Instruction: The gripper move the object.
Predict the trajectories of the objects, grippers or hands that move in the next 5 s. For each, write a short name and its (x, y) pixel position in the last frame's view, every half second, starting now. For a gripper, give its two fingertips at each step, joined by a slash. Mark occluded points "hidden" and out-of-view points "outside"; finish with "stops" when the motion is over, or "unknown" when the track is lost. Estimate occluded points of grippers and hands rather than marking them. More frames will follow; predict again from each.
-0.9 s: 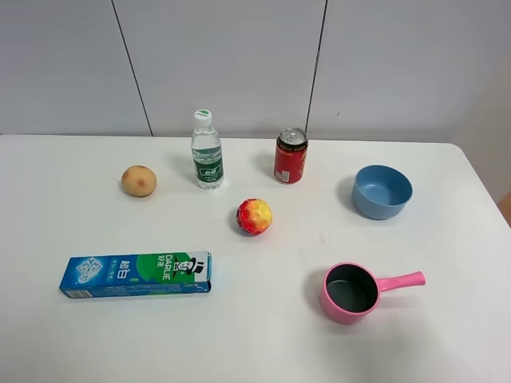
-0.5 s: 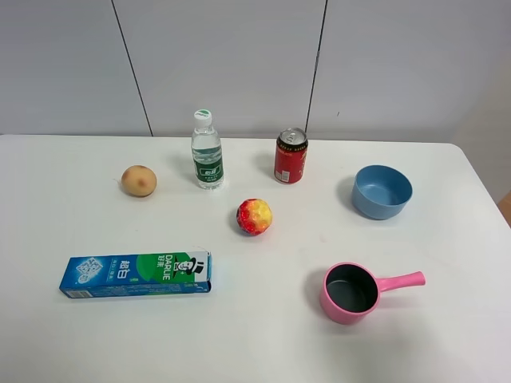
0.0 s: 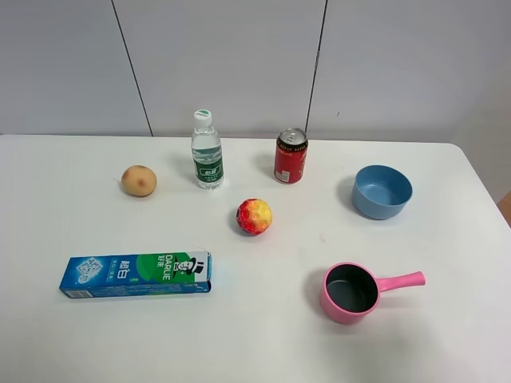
tan round potato: (139, 181) (139, 181) (139, 181) (139, 181) (139, 181) (139, 181) (139, 181) (150, 175) (190, 152) (229, 130) (275, 126)
black robot gripper: outside outside outside (78, 181)/(79, 174) (123, 176)/(124, 169) (138, 178)/(139, 170) (145, 185)/(142, 171) (162, 184)/(155, 165) (204, 163)/(195, 141) (246, 141)/(236, 118) (291, 143)/(281, 114)

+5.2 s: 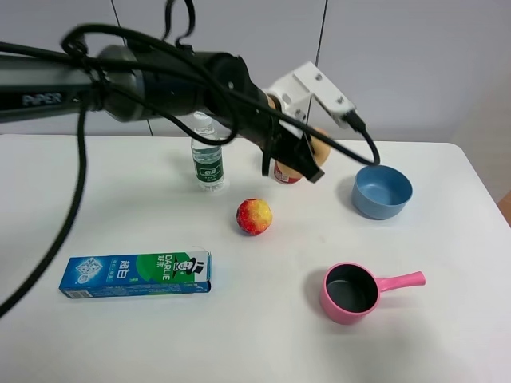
tan round potato: (305, 152) (317, 185) (322, 207) (324, 221) (325, 224) stops
black robot gripper: (318, 177)/(310, 144) (323, 216)/(318, 180) (327, 239)/(322, 202) (328, 236)/(332, 214) (335, 189)/(344, 173) (313, 67)/(317, 55) outside outside outside outside outside

